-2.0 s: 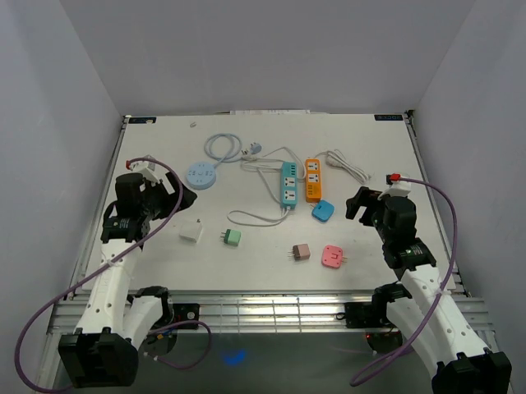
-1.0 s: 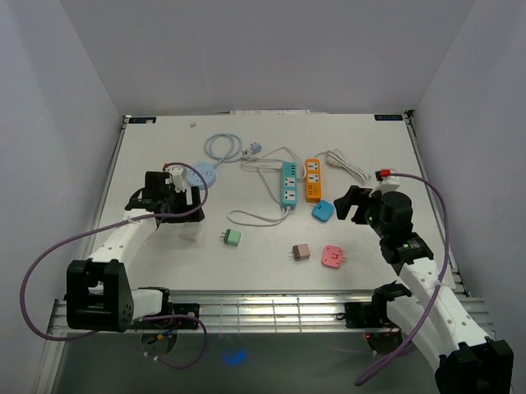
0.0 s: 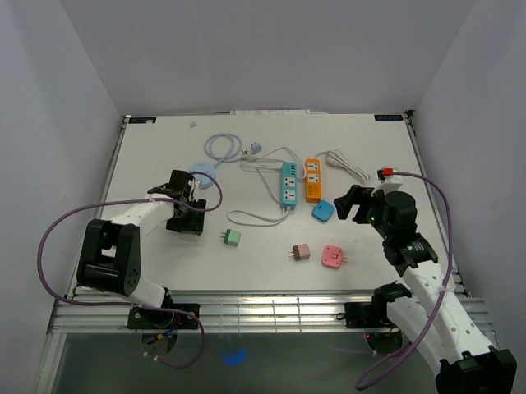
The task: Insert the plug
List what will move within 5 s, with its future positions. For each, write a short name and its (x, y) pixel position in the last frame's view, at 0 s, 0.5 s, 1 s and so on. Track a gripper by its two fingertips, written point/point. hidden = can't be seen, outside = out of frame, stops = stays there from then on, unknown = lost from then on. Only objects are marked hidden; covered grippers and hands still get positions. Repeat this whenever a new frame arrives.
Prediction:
white charger plug: (190, 231) (198, 209) (219, 195) (223, 188) (220, 184) (218, 183) (218, 184) (236, 180) (258, 175) (257, 178) (258, 180)
robot's left gripper: (180, 230)/(199, 232) (194, 212)/(210, 211) (216, 196)/(228, 187) (221, 191)/(226, 175) (220, 186)/(221, 169) (222, 186)/(221, 169) (222, 189)/(221, 172) (208, 191)/(212, 165) (186, 172)/(201, 154) (188, 148)/(207, 138) (203, 148)/(219, 143)
robot's right gripper: (336, 199)/(360, 200) (324, 206)/(346, 205) (288, 205)/(305, 200) (250, 195)/(268, 187) (220, 187)/(238, 176) (209, 179)/(226, 171) (213, 181)/(220, 177) (231, 179)/(238, 177) (251, 173)/(258, 170) (251, 179)/(258, 175) (252, 184)/(259, 180)

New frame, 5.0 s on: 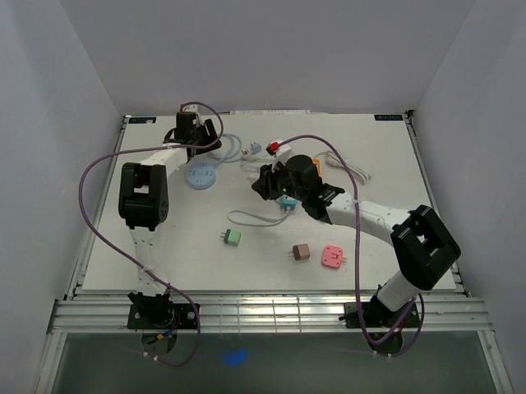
white charger plug: (258, 181) (260, 185) (263, 187) (267, 191) (269, 193) (270, 193) (270, 196) (269, 203) (269, 211) (269, 211) (266, 204)
round light blue power socket: (201, 176) (203, 183) (214, 199) (224, 204) (225, 204) (226, 204) (229, 210) (232, 216) (239, 218) (242, 214) (242, 214)
robot's left gripper: (205, 148)/(221, 144) (209, 163)/(217, 162) (217, 182)/(224, 181) (218, 181)/(232, 179) (227, 170)/(241, 168) (238, 179)/(241, 179) (243, 185)/(244, 185) (250, 194)/(252, 194) (255, 189)/(270, 192) (222, 167)/(241, 160) (216, 196)/(234, 183)
robot's right gripper: (253, 185)/(260, 181) (256, 190)/(263, 186) (258, 190)/(265, 186) (261, 196)/(268, 191) (260, 198)/(266, 193) (262, 200)/(268, 195) (265, 204)/(271, 199) (265, 209)/(269, 202) (267, 216)/(269, 208) (263, 213)/(263, 204) (262, 210)/(261, 202)

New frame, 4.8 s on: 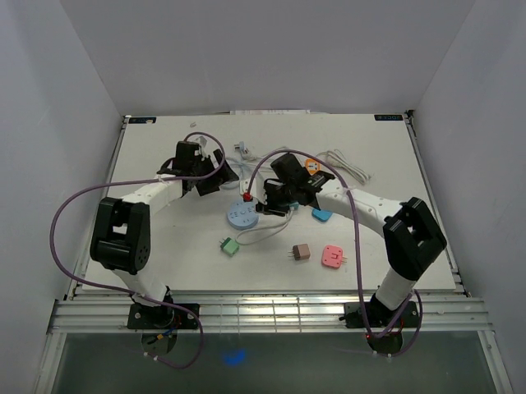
white charger plug: (268, 209) (264, 197) (260, 187) (258, 187) (260, 194) (261, 195) (263, 191) (277, 195) (270, 208) (238, 220) (240, 203)
round light blue power socket: (242, 214) (242, 214) (242, 214) (242, 214) (249, 218) (252, 220) (252, 220) (252, 220) (248, 221) (221, 218) (215, 214)
robot's left gripper: (219, 187)/(237, 177) (214, 197)/(230, 182) (213, 216)/(227, 198) (220, 218)/(232, 204) (230, 223)/(242, 212) (232, 227)/(242, 219) (228, 223)/(246, 212) (229, 214)/(245, 204) (220, 211)/(236, 200) (207, 214)/(223, 201) (188, 210)/(201, 194)
robot's right gripper: (264, 212)/(264, 203) (258, 201)/(257, 193) (254, 182)/(256, 173) (250, 189)/(251, 181) (251, 193)/(253, 186) (255, 200)/(258, 193) (258, 192)/(262, 184) (276, 194)/(283, 190) (275, 212)/(282, 210) (238, 229)/(246, 226) (239, 211)/(245, 206)

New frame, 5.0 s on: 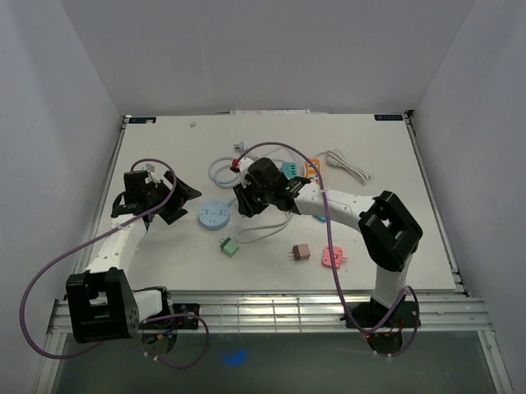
white charger plug: (240, 203) (233, 200) (230, 202) (226, 204) (225, 205) (225, 205) (223, 207) (223, 206) (225, 208) (226, 209) (230, 210)
robot's left gripper: (188, 210)/(201, 194) (186, 210)/(197, 189) (187, 208)/(196, 189) (189, 215)/(196, 197) (190, 213)/(196, 195) (191, 215)/(197, 198) (191, 214)/(197, 198) (191, 215)/(197, 199) (191, 216)/(197, 200) (194, 214)/(200, 199) (205, 216)/(207, 210)
robot's right gripper: (239, 211)/(245, 206) (232, 205)/(233, 197) (232, 212)/(232, 204) (225, 210)/(225, 202) (228, 212)/(229, 204) (227, 213)/(228, 205) (227, 214)/(227, 206) (225, 213)/(226, 205) (228, 216)/(228, 208) (231, 217)/(231, 209) (233, 216)/(234, 208)

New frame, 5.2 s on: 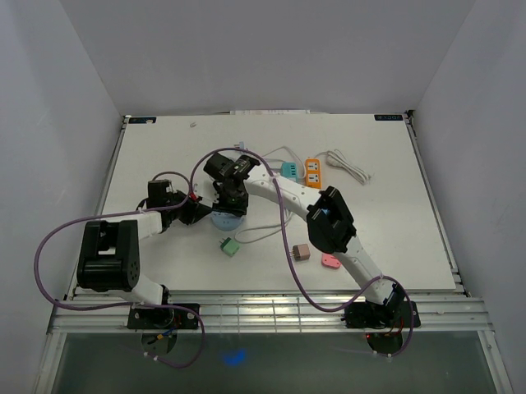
white charger plug: (233, 210) (244, 211) (245, 211) (245, 211) (246, 212) (248, 212) stops
round light blue power socket: (227, 216) (237, 217) stops
robot's left gripper: (211, 210)/(212, 209) (223, 210)/(223, 209) (218, 215)/(218, 214) (216, 222)/(216, 221) (221, 221)/(221, 220) (223, 216)/(223, 216) (223, 214)/(224, 214) (223, 220)/(224, 219) (209, 218)/(216, 206) (201, 226)/(215, 209) (201, 243)/(219, 226)
robot's right gripper: (239, 216)/(239, 208) (249, 217)/(250, 209) (249, 218)/(249, 210) (249, 218)/(249, 210) (249, 219)/(249, 211) (251, 221)/(251, 213) (250, 219)/(250, 211) (250, 229)/(251, 208) (247, 217)/(250, 194) (259, 203)/(270, 182) (282, 179)/(305, 169)

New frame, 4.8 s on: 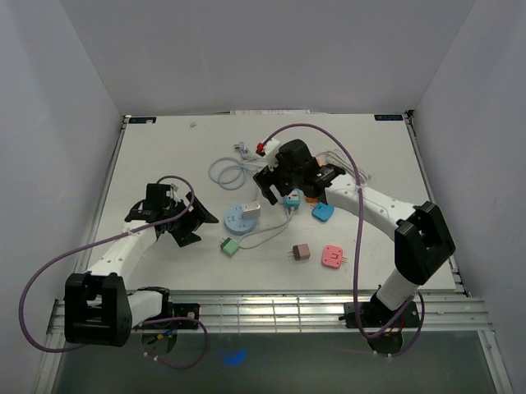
green plug adapter: (229, 246) (229, 246) (229, 246) (229, 246) (229, 246) (234, 232) (240, 204) (244, 196) (244, 196) (243, 190) (234, 190)
robot's left gripper: (200, 238)/(217, 221) (206, 246)/(223, 230) (216, 253)/(234, 238) (222, 250)/(239, 235) (226, 250)/(236, 241) (229, 239)/(239, 229) (235, 206)/(239, 193) (247, 201)/(248, 187) (247, 202)/(248, 188) (242, 208)/(244, 185) (191, 213)/(195, 188)
robot's right gripper: (264, 193)/(282, 175) (296, 177)/(321, 172) (297, 177)/(323, 173) (297, 177)/(323, 174) (298, 177)/(324, 174) (292, 178)/(315, 175) (270, 196)/(286, 194) (246, 202)/(261, 199) (243, 199)/(251, 197) (242, 197)/(248, 196) (234, 194)/(242, 193)

